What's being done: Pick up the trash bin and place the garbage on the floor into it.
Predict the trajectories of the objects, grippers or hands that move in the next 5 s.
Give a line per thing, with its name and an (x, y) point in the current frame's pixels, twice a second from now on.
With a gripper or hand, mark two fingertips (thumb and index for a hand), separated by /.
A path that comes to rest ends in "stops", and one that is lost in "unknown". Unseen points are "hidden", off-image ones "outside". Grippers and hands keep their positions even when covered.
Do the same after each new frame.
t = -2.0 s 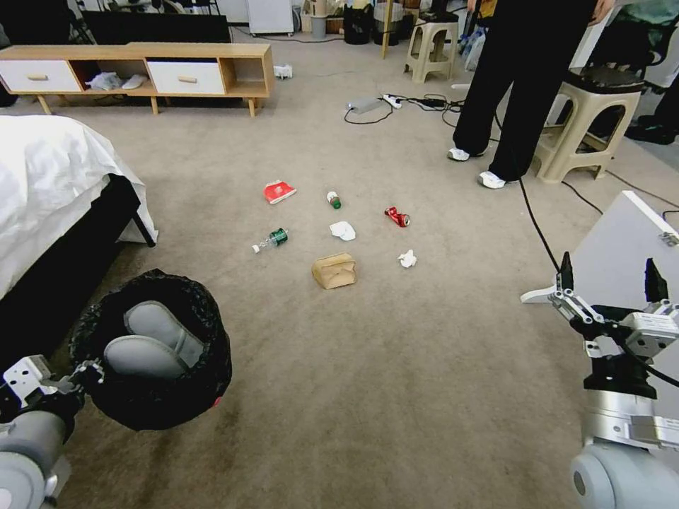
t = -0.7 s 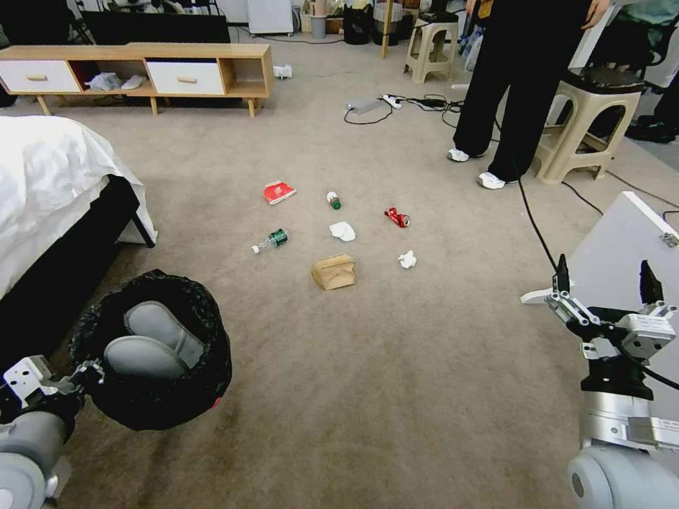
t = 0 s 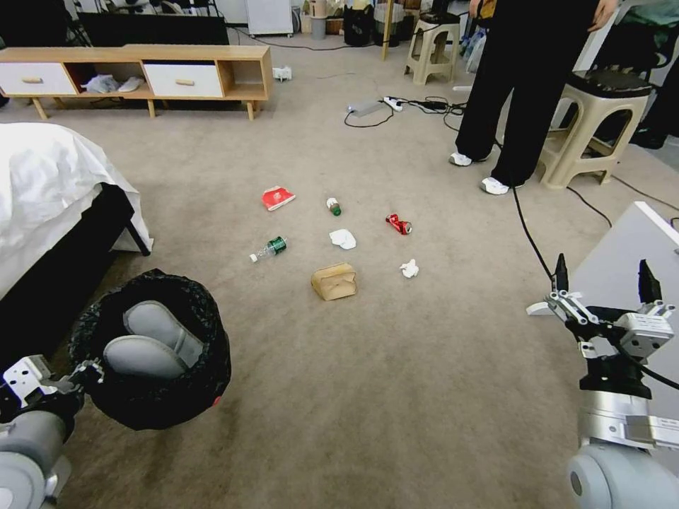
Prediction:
brown paper bag: (334, 282) (334, 295) (334, 309) (334, 324) (335, 337) (335, 360) (337, 390) (339, 429) (341, 454) (346, 456) (361, 455)
crumpled white tissue: (410, 269) (412, 280) (414, 293) (417, 306) (421, 319) (426, 339) (433, 366) (442, 401) (449, 423) (455, 425) (468, 424)
human hand on the left: (477, 13)/(472, 17) (486, 15)/(481, 20) (489, 14)/(484, 20) (504, 16)/(496, 25) (526, 19)/(517, 28) (537, 18)/(529, 26) (544, 15)/(536, 22) (566, 20)/(558, 28) (584, 23)/(575, 31) (591, 24)/(582, 32) (601, 25)/(591, 34)
human hand on the right: (594, 21)/(589, 31) (604, 24)/(597, 35) (612, 28)/(605, 38) (635, 31)/(626, 43) (668, 36)/(658, 49) outside (674, 38)/(666, 47) outside outside outside outside

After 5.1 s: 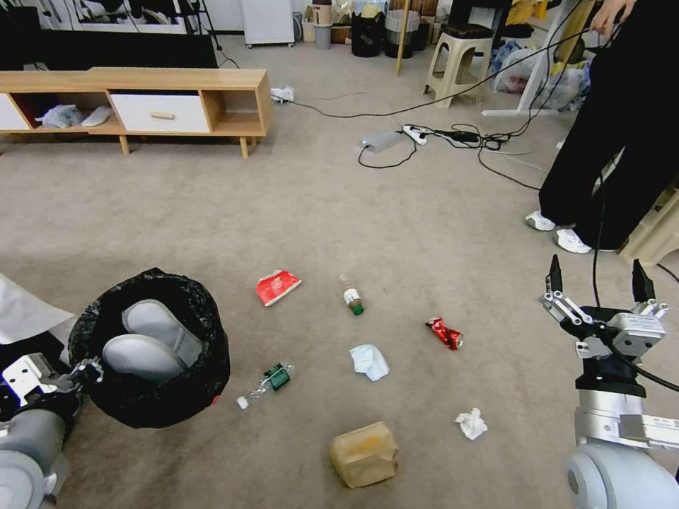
trash bin with black liner: (149, 349) (148, 349) (149, 349) (155, 352) stops
brown paper bag: (364, 455) (388, 454) (386, 454) (386, 454) (386, 454) (386, 454) (386, 454) (386, 454) (385, 452) (386, 445) (390, 428)
crumpled white tissue: (471, 424) (494, 423) stops
human hand on the left: (603, 25)/(593, 34) (625, 24)/(618, 33) (630, 17)/(625, 24) (622, 19)/(615, 27) (614, 21)/(606, 29) (616, 22)/(607, 29) (617, 23)/(609, 30) (619, 23)/(610, 31) (619, 22)/(612, 30) (621, 21)/(614, 29) (629, 20)/(622, 27)
robot's right gripper: (636, 266)/(556, 260) (630, 265)/(552, 259) (539, 273)/(478, 283) (446, 307)/(412, 344) (418, 341)/(401, 386) (411, 367)/(408, 415) (409, 415)/(412, 466) (411, 426)/(416, 476) (414, 426)/(418, 467) (413, 426)/(414, 441) (417, 425)/(417, 426)

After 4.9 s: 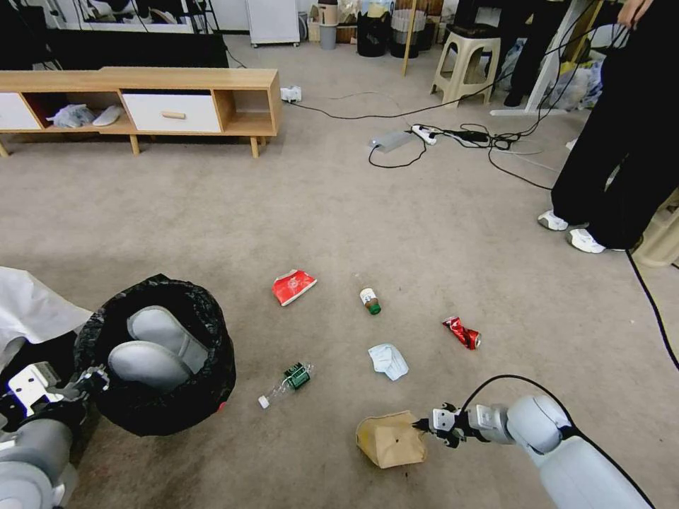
trash bin with black liner: (155, 355) (163, 357) (214, 379) (264, 398) (287, 392) (292, 387) (295, 384) (288, 380) (247, 360) (211, 347) (207, 347)
brown paper bag: (392, 439) (385, 386) (361, 295) (346, 242) (284, 296) (282, 328) (289, 357) (314, 384) (275, 363) (243, 348) (239, 348)
human hand on the left: (627, 20)/(620, 28) (635, 17)/(629, 23) (632, 15)/(626, 21) outside (596, 7)/(590, 13) (600, 18)/(593, 24) (601, 63)/(590, 71) (603, 89)/(593, 97) (627, 86)/(617, 94) (636, 89)/(626, 105) (635, 85)/(625, 108)
robot's left gripper: (101, 365)/(103, 363) (110, 363)/(112, 362) (163, 369)/(165, 368) (216, 378)/(218, 378) (237, 370)/(239, 369) (242, 363)/(244, 363) (246, 364)/(248, 364) (244, 364)/(246, 363) (186, 344)/(188, 343) (157, 345)/(159, 344) (160, 344)/(161, 343)
robot's right gripper: (416, 427)/(416, 427) (415, 382)/(415, 382) (399, 296)/(399, 296) (380, 259)/(380, 259) (331, 295)/(331, 296) (327, 324)/(327, 324) (331, 315)/(325, 333) (348, 295)/(331, 344) (435, 243)/(392, 270) (548, 258)/(487, 269) (552, 361)/(498, 368)

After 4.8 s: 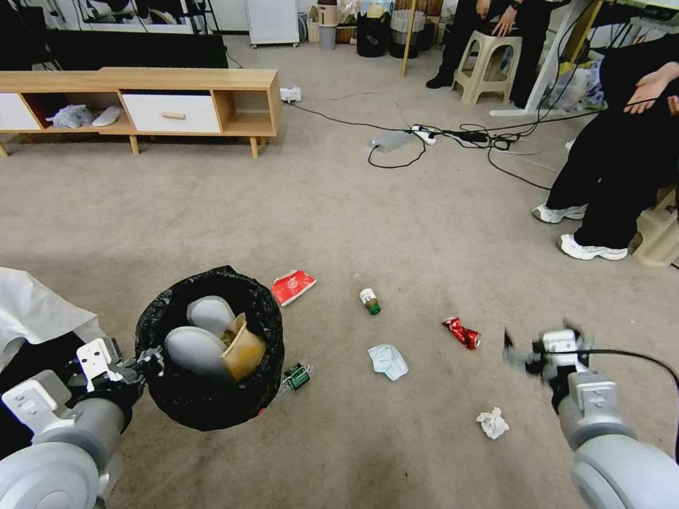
trash bin with black liner: (210, 348) (202, 346) (193, 345) (195, 346) (198, 345) (199, 345) (199, 345) (202, 346) (215, 354) (250, 373) (287, 384)
brown paper bag: (242, 349) (234, 347) (227, 345) (229, 346) (231, 344) (232, 344) (232, 345) (234, 347) (246, 356) (277, 376) (311, 388)
crumpled white tissue: (492, 423) (492, 423) (492, 423) (492, 423) (492, 423) (491, 423) (490, 422) (490, 408) (462, 350) (416, 297) (372, 296)
robot's left gripper: (158, 345)/(160, 344) (155, 344)/(157, 342) (141, 344)/(142, 343) (143, 345)/(145, 344) (147, 344)/(148, 343) (147, 345)/(149, 344) (148, 344)/(150, 343) (149, 344)/(150, 343) (163, 348)/(165, 347) (196, 360)/(198, 360) (242, 366)/(244, 366)
robot's right gripper: (565, 311)/(505, 320) (540, 384)/(490, 390) (515, 408)/(472, 412) (508, 416)/(467, 418) (514, 419)/(474, 420) (494, 419)/(474, 420) (489, 423)/(488, 423) (501, 424)/(501, 424) (465, 345)/(465, 345) (420, 284)/(420, 284) (376, 283)/(376, 283)

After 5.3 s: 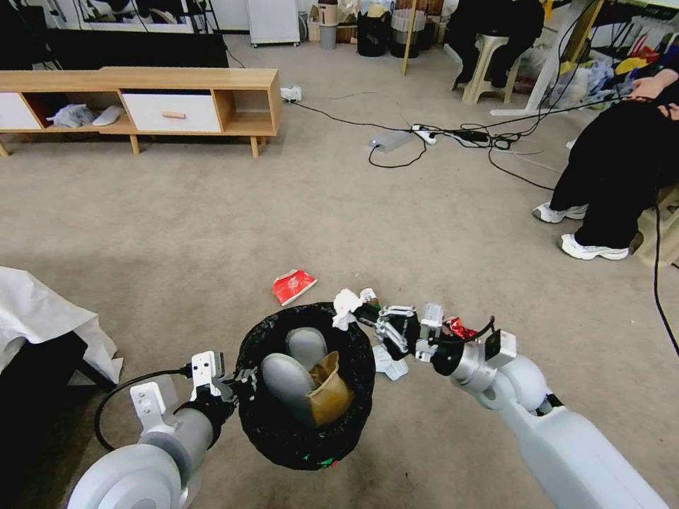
trash bin with black liner: (306, 386) (308, 383) (308, 383) (306, 382) (302, 379) (246, 345) (174, 323) (144, 319) (151, 321) stops
brown paper bag: (329, 391) (333, 388) (332, 389) (330, 389) (325, 384) (274, 349) (210, 323) (184, 318) (189, 321) stops
crumpled white tissue: (347, 309) (324, 336) (330, 341) (329, 348) (319, 358) (260, 331) (190, 312) (162, 309) (168, 312) stops
human hand on the left: (631, 84)/(625, 99) (631, 84)/(625, 99) (631, 84)/(625, 99) (631, 84)/(625, 99) (631, 84)/(625, 99) (631, 84)/(625, 99) (631, 84)/(625, 99) (633, 84)/(626, 99) (639, 86)/(632, 101) (644, 88)/(637, 103) (646, 90)/(639, 105)
human hand on the right: (660, 107)/(669, 118) (660, 107)/(669, 118) (660, 107)/(669, 118) (660, 107)/(669, 118) (660, 107)/(669, 118) (660, 107)/(669, 118) (660, 107)/(669, 118) (661, 108)/(670, 118) (668, 111)/(675, 120) (673, 113)/(678, 122) outside
robot's left gripper: (254, 365)/(256, 364) (260, 361)/(262, 360) (259, 362)/(261, 362) (259, 362)/(261, 362) (258, 362)/(260, 361) (184, 331)/(186, 331) (105, 325)/(107, 324) (88, 324)/(90, 323) (103, 328)/(105, 327) stops
robot's right gripper: (353, 303)/(353, 303) (325, 335)/(325, 335) (332, 332)/(329, 347) (342, 321)/(332, 365) (351, 317)/(338, 373) (439, 242)/(400, 260) (536, 254)/(482, 253) (556, 259)/(500, 254) stops

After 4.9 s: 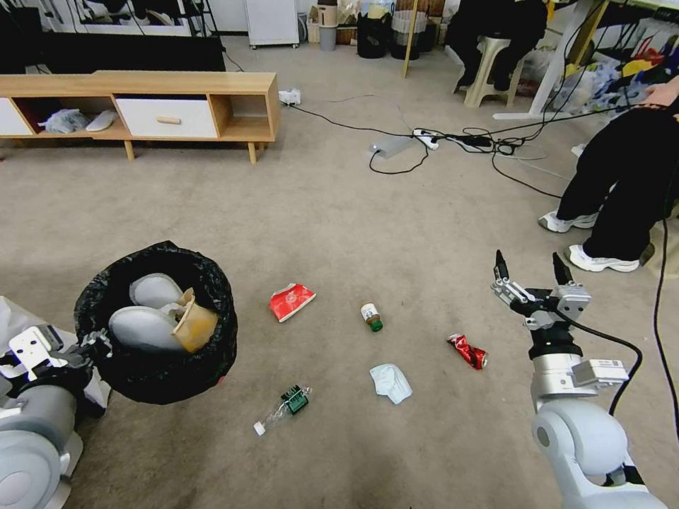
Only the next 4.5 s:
trash bin with black liner: (156, 322) (155, 322) (157, 321) (155, 321) (160, 323) (170, 325) (168, 324) (166, 324) (163, 324) (160, 324)
brown paper bag: (194, 322) (193, 321) (195, 321) (194, 321) (198, 323) (209, 326) (206, 324) (204, 324) stops
human hand on the left: (646, 90)/(639, 105) (647, 90)/(640, 105) (654, 89)/(646, 104) outside outside (664, 81)/(655, 97) outside outside outside outside
robot's left gripper: (102, 328)/(104, 326) (100, 328)/(102, 326) (103, 326)/(105, 325) (101, 327)/(103, 326) (103, 325)/(105, 324) (117, 328)/(119, 327) (113, 328)/(115, 326) (111, 329)/(113, 328) (103, 331)/(105, 330) (104, 331)/(106, 329)
robot's right gripper: (555, 257)/(500, 254) (552, 256)/(496, 255) (550, 255)/(495, 254) (546, 255)/(491, 254) (477, 271)/(431, 287) (394, 303)/(371, 338) (369, 337)/(357, 376) (355, 358)/(351, 399) (341, 370)/(341, 410) (338, 381)/(338, 421)

